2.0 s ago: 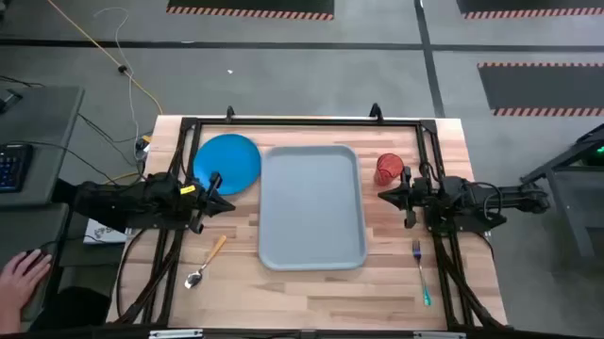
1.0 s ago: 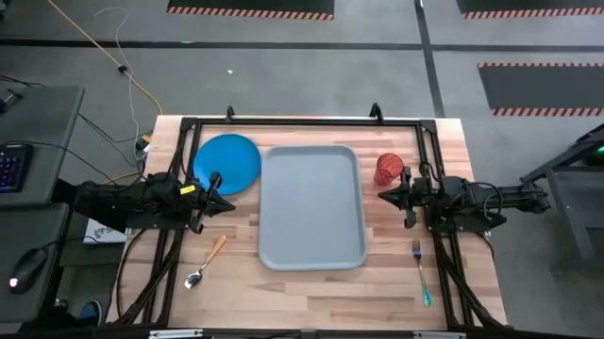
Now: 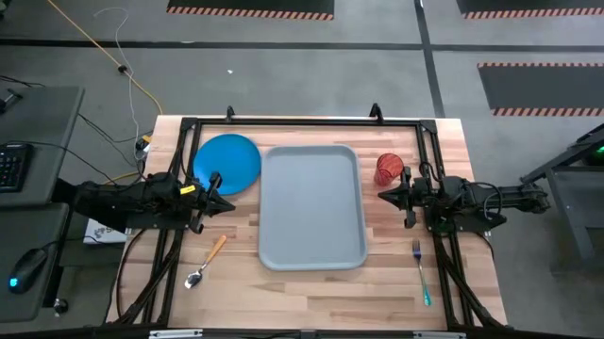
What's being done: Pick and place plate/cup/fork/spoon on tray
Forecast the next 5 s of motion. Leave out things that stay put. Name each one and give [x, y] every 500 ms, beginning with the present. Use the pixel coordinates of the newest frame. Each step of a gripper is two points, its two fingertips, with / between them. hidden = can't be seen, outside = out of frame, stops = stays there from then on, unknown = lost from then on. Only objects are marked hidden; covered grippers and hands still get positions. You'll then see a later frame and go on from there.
blue plate: [226, 164] [226, 164] [226, 164] [226, 164] [226, 164] [226, 164] [226, 164] [226, 163] [225, 159] [226, 149] [242, 125]
robot's left gripper: [235, 209]/[235, 209] [235, 209]/[235, 209] [235, 209]/[235, 209] [235, 204]/[235, 204] [238, 177]/[239, 179] [239, 185]/[244, 198] [236, 185]/[243, 198] [232, 184]/[239, 196] [231, 180]/[234, 184] [227, 174]/[227, 174] [243, 153]/[243, 153]

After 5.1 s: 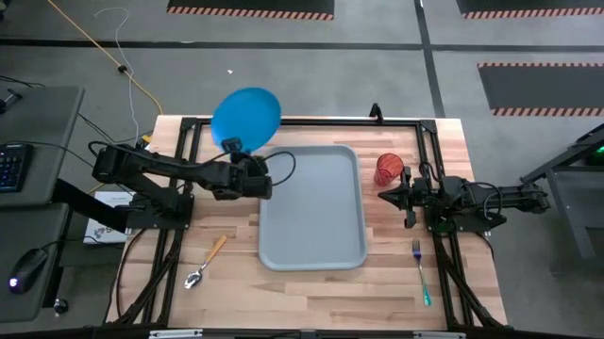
blue plate: [245, 121] [304, 139] [311, 177] stops
robot's left gripper: [248, 148]/[248, 148] [288, 168]/[288, 168] [296, 200]/[296, 200] [295, 204]/[295, 204] [296, 205]/[295, 208] [297, 203]/[295, 210] [297, 205]/[295, 214] [297, 207]/[294, 215] [285, 196]/[284, 206] [273, 187]/[275, 199] [275, 172]/[274, 184]

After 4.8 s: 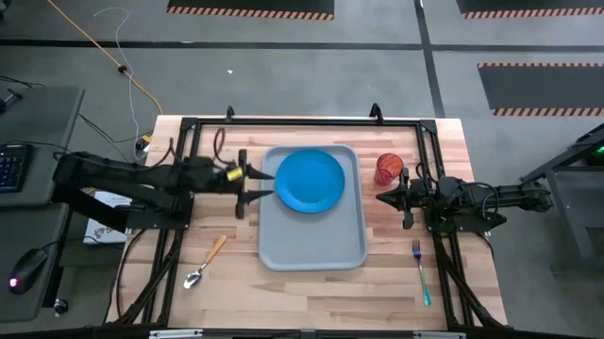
red translucent cup: [388, 169] [388, 169] [388, 169] [388, 169] hidden hidden hidden [388, 169] [388, 169] [374, 163] [354, 166]
robot's left gripper: [274, 179]/[274, 191] [272, 165]/[272, 177] stops
robot's right gripper: [376, 197]/[376, 197] [376, 197]/[376, 197] [376, 197]/[376, 197] [391, 179]/[391, 179] [381, 151]/[383, 148] [374, 164]/[382, 157] [374, 169]/[382, 162] [378, 177]/[386, 170] [380, 177]/[387, 171] [381, 174]/[382, 173] [349, 175]/[349, 175]

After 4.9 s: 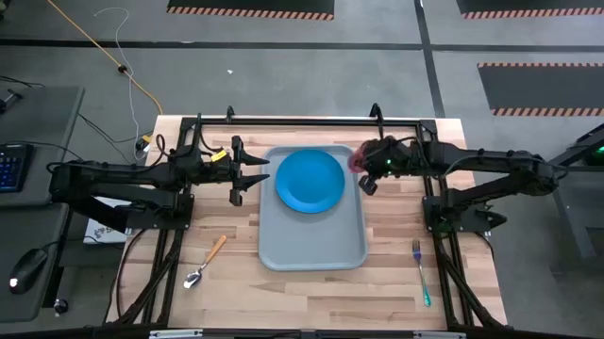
red translucent cup: [362, 158] [318, 199] [293, 222] [292, 232] [290, 232] [287, 234] stops
robot's right gripper: [357, 167]/[358, 166] [309, 225]/[309, 225] [292, 237]/[292, 237] [292, 247]/[291, 247] [290, 247]/[290, 246] [290, 248]/[289, 246] [287, 255]/[283, 241] [291, 260]/[283, 244] [312, 246]/[308, 233] [309, 230]/[309, 229] [301, 238]/[301, 238]

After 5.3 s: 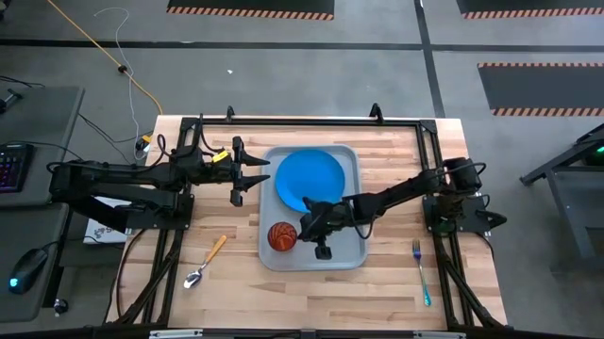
robot's left gripper: [270, 163]/[270, 175] [270, 163]/[270, 175] [270, 164]/[271, 176] [270, 163]/[270, 175] [270, 163]/[271, 175] [270, 163]/[271, 175] [270, 163]/[271, 175] [268, 192]/[267, 206] [222, 216]/[227, 227] [206, 238]/[215, 247] [209, 242]/[217, 251]
robot's right gripper: [298, 238]/[298, 238] [294, 237]/[294, 237] [307, 220]/[307, 220] [318, 183]/[318, 183] [312, 156]/[312, 156] stops

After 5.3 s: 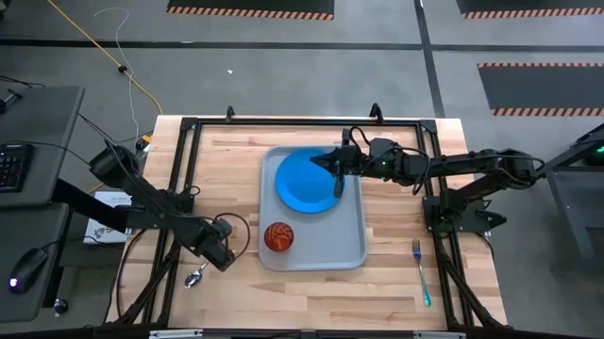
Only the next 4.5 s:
spoon with wooden handle: [206, 262] [207, 259] [208, 257] hidden hidden [266, 160] [285, 160] [287, 166] stops
robot's left gripper: [210, 244]/[218, 253] [209, 246]/[217, 254] [213, 247]/[215, 249] [228, 234]/[229, 236] [238, 187]/[239, 190] [273, 156]/[274, 160] [290, 153]/[291, 157] [289, 164]/[289, 167] stops
robot's right gripper: [310, 159]/[310, 159] [310, 159]/[310, 159] [310, 159]/[310, 159] [310, 159]/[310, 159] [310, 159]/[310, 159] [311, 162]/[311, 162] [308, 168]/[308, 166] [292, 179]/[294, 163] [286, 182]/[286, 165] [285, 180]/[285, 169]

